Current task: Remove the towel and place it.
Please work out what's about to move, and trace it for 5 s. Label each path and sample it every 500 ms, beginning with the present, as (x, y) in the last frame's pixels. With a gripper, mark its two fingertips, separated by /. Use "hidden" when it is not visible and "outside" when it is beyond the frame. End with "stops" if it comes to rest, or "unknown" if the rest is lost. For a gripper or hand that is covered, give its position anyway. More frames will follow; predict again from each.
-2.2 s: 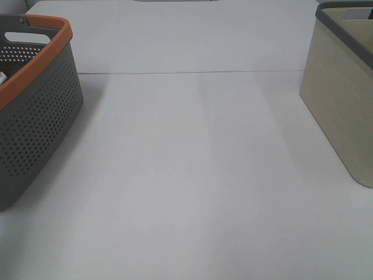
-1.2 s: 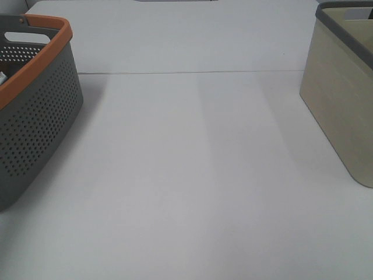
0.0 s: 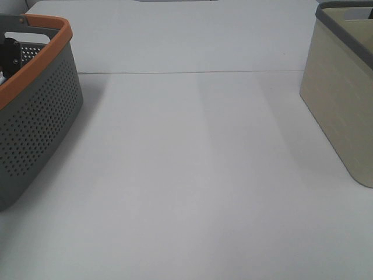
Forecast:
dark navy towel: (2, 78) (2, 78) (2, 78) (2, 78) (6, 67) (12, 50) (16, 40) (23, 29) (115, 24) (162, 43) (184, 63)

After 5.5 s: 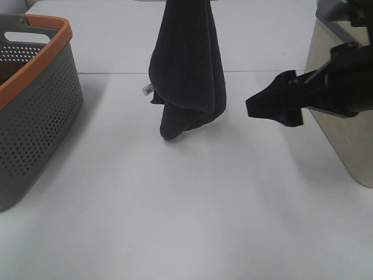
dark navy towel: (188, 68) (184, 68) (186, 68) (186, 67) (182, 63) (182, 60) (179, 60) (176, 62) (177, 64) (171, 75) (175, 82)
right gripper: (248, 116)/(247, 101) (181, 85)/(198, 60) (156, 44)/(163, 21) (142, 25)/(150, 10) (144, 31)/(156, 39) (156, 62)/(165, 57) (162, 78)/(166, 71) (158, 89)/(160, 81) (180, 100)/(179, 90) (195, 141)/(191, 130) (201, 167)/(198, 158)

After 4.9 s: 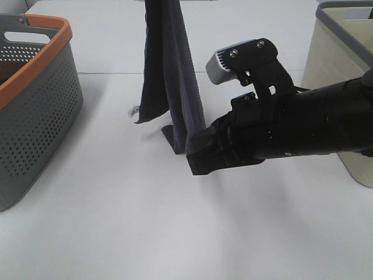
dark navy towel: (172, 80) (197, 95) (212, 79) (204, 49) (191, 31) (214, 37) (217, 66) (223, 88) (224, 98) (222, 100) (216, 109)
left gripper: outside outside outside outside outside outside (163, 55)/(166, 55) (156, 95)/(159, 96) (153, 123)/(156, 125) (150, 126)/(153, 128) (141, 137)/(145, 138)
right gripper: (192, 169)/(189, 159) (260, 156)/(257, 150) (283, 103)/(280, 97) (282, 12)/(279, 7) outside outside (284, 55)/(288, 55) (300, 80)/(303, 80) (302, 86)/(306, 86) (301, 87)/(304, 87) (298, 104)/(302, 104)

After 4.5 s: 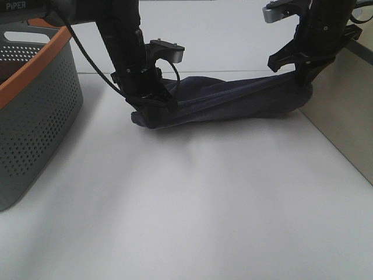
dark navy towel: (221, 100) (216, 110) (210, 120) (207, 130) (214, 146) (209, 161) (197, 172) (194, 175) stops
left gripper: (150, 127)/(153, 128) (141, 138)/(145, 139) (132, 150)/(136, 150) (126, 165)/(130, 166) (134, 196)/(138, 197) (125, 218)/(130, 219) (103, 216)/(122, 231) (72, 166)/(94, 183) (38, 101)/(56, 113) (5, 35)/(19, 43) outside
right gripper: (301, 87)/(304, 87) (298, 105)/(302, 105) (296, 124)/(299, 124) (298, 142)/(301, 142) (319, 163)/(323, 163) (325, 183)/(331, 182) (327, 192)/(357, 180) outside outside outside outside

